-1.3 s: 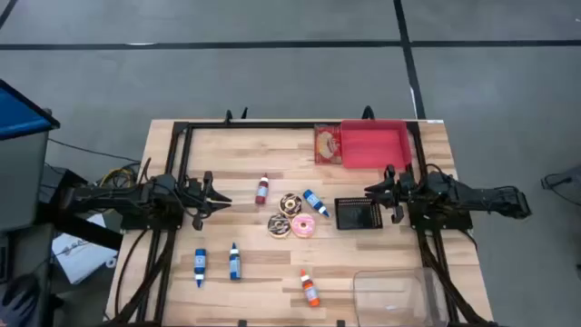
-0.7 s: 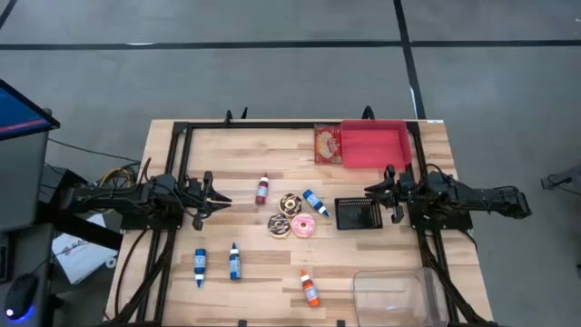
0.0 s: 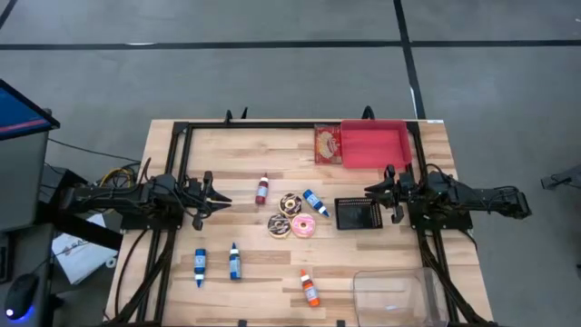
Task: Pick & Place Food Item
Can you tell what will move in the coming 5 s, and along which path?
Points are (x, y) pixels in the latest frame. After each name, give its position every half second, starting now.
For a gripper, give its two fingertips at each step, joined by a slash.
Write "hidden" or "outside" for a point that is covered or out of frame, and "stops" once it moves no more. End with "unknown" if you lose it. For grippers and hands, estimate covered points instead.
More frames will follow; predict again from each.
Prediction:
blue glue bottle: (235, 263) (235, 263) (235, 263) (235, 263) (235, 263) (235, 263) (235, 263) (235, 263) (235, 263) (233, 263) (256, 233)
robot's left gripper: (232, 202)/(232, 206) (230, 188)/(230, 191) (214, 153)/(213, 153) (207, 147)/(206, 148) (235, 153)/(235, 154) (245, 188)/(246, 190) (212, 235)/(223, 239) (227, 247)/(240, 248) (228, 250)/(240, 251) (228, 250)/(238, 251) (254, 227)/(256, 227)
robot's right gripper: (364, 194)/(364, 190) (364, 194)/(364, 190) (364, 194)/(364, 190) (371, 184)/(369, 182) (382, 172)/(380, 170) (394, 164)/(391, 162) (395, 165)/(391, 164) (392, 167)/(388, 166) (395, 165)/(391, 164) stops

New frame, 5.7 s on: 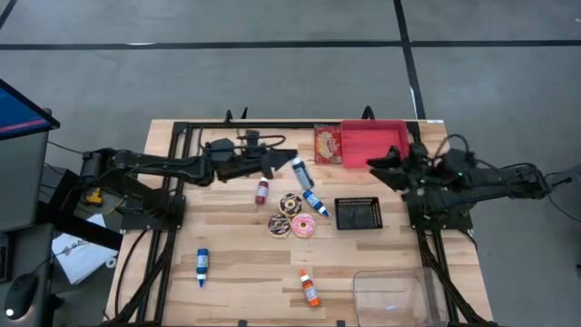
blue glue bottle: (301, 173) (319, 175) (318, 179) (318, 179) (318, 179) (329, 197) (375, 268) (396, 302) (382, 305) (368, 308) (368, 308)
robot's left gripper: (298, 152)/(298, 153) (317, 156)/(317, 158) (316, 159)/(317, 161) (316, 160)/(317, 162) (317, 163)/(317, 165) (282, 121)/(282, 130) (261, 140)/(262, 148) (266, 155)/(265, 163) (265, 158)/(264, 165) (265, 158)/(264, 165) (255, 158)/(254, 167)
robot's right gripper: (367, 171)/(364, 162) (336, 177)/(337, 161) (314, 188)/(316, 172) (310, 189)/(311, 176) (310, 186)/(310, 181) (322, 204)/(322, 198) (381, 284)/(382, 278) (385, 313)/(390, 310) (379, 310)/(386, 306) (370, 311)/(381, 305) (349, 293)/(359, 291)

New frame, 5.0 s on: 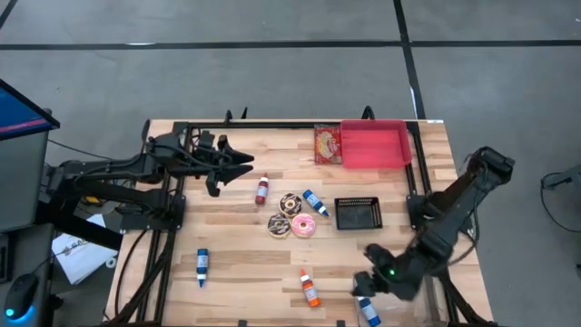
orange glue bottle: (310, 289) (310, 289) (310, 289) (310, 289) (310, 289) (310, 289) (310, 289) (303, 263) (306, 239) hidden hidden
robot's left gripper: (255, 158)/(254, 167) (249, 162)/(247, 171) (247, 167)/(245, 175) (244, 167)/(243, 176) (237, 170)/(234, 178) (228, 179)/(224, 187) (227, 186)/(221, 195) (227, 184)/(222, 193) (228, 184)/(224, 193) (230, 185)/(225, 195) (238, 191)/(234, 199)
robot's right gripper: (349, 293)/(359, 291) (302, 246)/(310, 245) (293, 271)/(303, 264) (299, 282)/(313, 279) (297, 279)/(311, 277) (304, 279)/(314, 278) (306, 278)/(313, 277) (289, 248)/(295, 246) (306, 233)/(313, 230) (361, 305)/(368, 303) (375, 293)/(382, 291)

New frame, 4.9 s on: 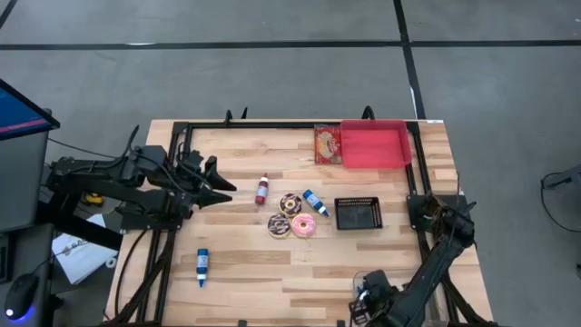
blue glue bottle: (202, 266) (202, 266) (202, 266) (202, 266) (202, 266) (202, 266) (209, 268) (217, 271) (227, 261) (245, 229) (259, 233)
robot's left gripper: (237, 189)/(233, 198) (239, 190)/(234, 199) (239, 189)/(235, 198) (227, 225)/(221, 234) (198, 274)/(188, 282) (203, 275)/(188, 281) (209, 279)/(196, 285) (212, 272)/(205, 276) (242, 267)/(238, 275) (248, 206)/(244, 213) (265, 218)/(260, 226)
robot's right gripper: (375, 297)/(382, 295) (377, 291)/(385, 288) (362, 289)/(373, 286) (294, 266)/(303, 260) (289, 256)/(299, 250) (288, 252)/(297, 246) (289, 252)/(297, 247) (291, 256)/(299, 252) (292, 254)/(300, 249) (286, 234)/(295, 227) (263, 240)/(278, 226)

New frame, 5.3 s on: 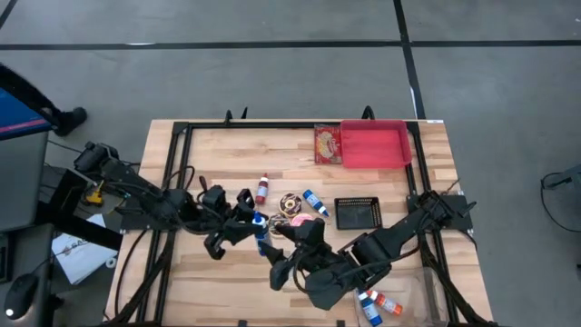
blue glue bottle: (261, 234) (260, 234) (260, 231) (260, 229) (262, 234) (306, 270) (358, 306) (377, 310) (381, 305) hidden hidden
orange glue bottle: (385, 302) (385, 302) (385, 302) (385, 302) (385, 302) hidden hidden (385, 302) (386, 300) (388, 295) (390, 289)
robot's left gripper: (267, 218)/(263, 226) (266, 218)/(261, 225) (265, 214)/(261, 222) (266, 214)/(261, 221) (261, 202)/(253, 213) (241, 174)/(235, 187) (258, 198)/(253, 211) (263, 205)/(258, 217) (262, 205)/(257, 217) (261, 208)/(255, 221) (259, 208)/(255, 221)
robot's right gripper: (259, 244)/(275, 229) (254, 241)/(269, 226) (248, 239)/(262, 225) (250, 238)/(258, 230) (251, 242)/(257, 234) (294, 287)/(301, 282) (360, 323)/(368, 319) (379, 317)/(387, 313) (383, 313)/(393, 309) (379, 317)/(392, 311) (348, 301)/(360, 296)

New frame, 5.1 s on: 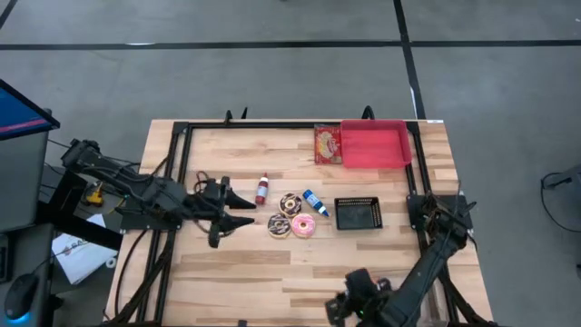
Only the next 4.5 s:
dark red glue bottle: (262, 190) (262, 190) (262, 190) (263, 189) (263, 189) (261, 207) (258, 236) (257, 243) stops
robot's left gripper: (257, 206)/(255, 219) (251, 197)/(258, 206) (250, 175)/(262, 180) (255, 191)/(265, 198) (254, 193)/(262, 199) (255, 205)/(259, 212) (255, 238)/(254, 245) (253, 245)/(252, 253) stops
robot's right gripper: (337, 294)/(350, 289) (309, 261)/(321, 256) (306, 256)/(319, 250) (306, 255)/(319, 249) (306, 256)/(319, 251) (308, 260)/(320, 255) (290, 250)/(300, 248) (269, 236)/(279, 235) (266, 229)/(277, 228) (265, 228)/(270, 227)

